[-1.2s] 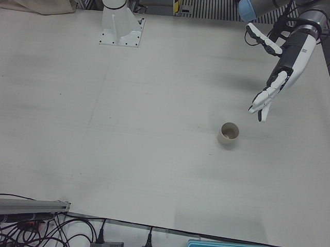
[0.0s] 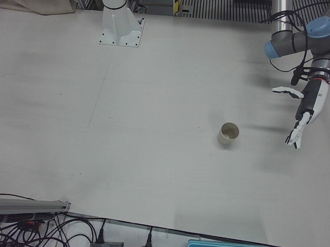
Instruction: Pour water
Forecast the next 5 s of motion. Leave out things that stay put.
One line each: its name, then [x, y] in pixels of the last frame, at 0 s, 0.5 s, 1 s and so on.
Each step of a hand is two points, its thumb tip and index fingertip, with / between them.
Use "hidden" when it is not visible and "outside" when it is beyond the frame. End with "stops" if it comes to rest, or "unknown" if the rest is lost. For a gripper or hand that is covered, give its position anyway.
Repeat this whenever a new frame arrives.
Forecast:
beige cup: [228, 133] [228, 133] [228, 133] [228, 133] [228, 133] [228, 134] [228, 134] [228, 135] [224, 133] [217, 130] [208, 127]
white five-fingered robot hand: [273, 90]/[288, 144] [257, 100]/[270, 147] [242, 110]/[251, 150] [230, 116]/[237, 152] [225, 117]/[230, 153] [224, 120]/[226, 150] [223, 123]/[223, 146] [223, 126]/[219, 141] [217, 126]/[214, 138] [209, 123]/[206, 134] [201, 119]/[197, 130]

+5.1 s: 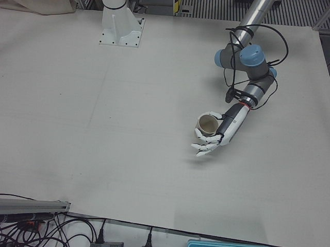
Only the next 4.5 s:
beige cup: [207, 126] [210, 125] [212, 124] [209, 120] [197, 110] [152, 106] [130, 103] [124, 99] [120, 96] [117, 94]
white five-fingered robot hand: [200, 118]/[196, 129] [202, 118]/[199, 128] [204, 117]/[202, 128] [201, 112]/[199, 123] [190, 101]/[186, 113] [147, 98]/[138, 108] [127, 95]/[116, 104] [121, 92]/[110, 100] [117, 88]/[105, 97] [114, 86]/[102, 94]

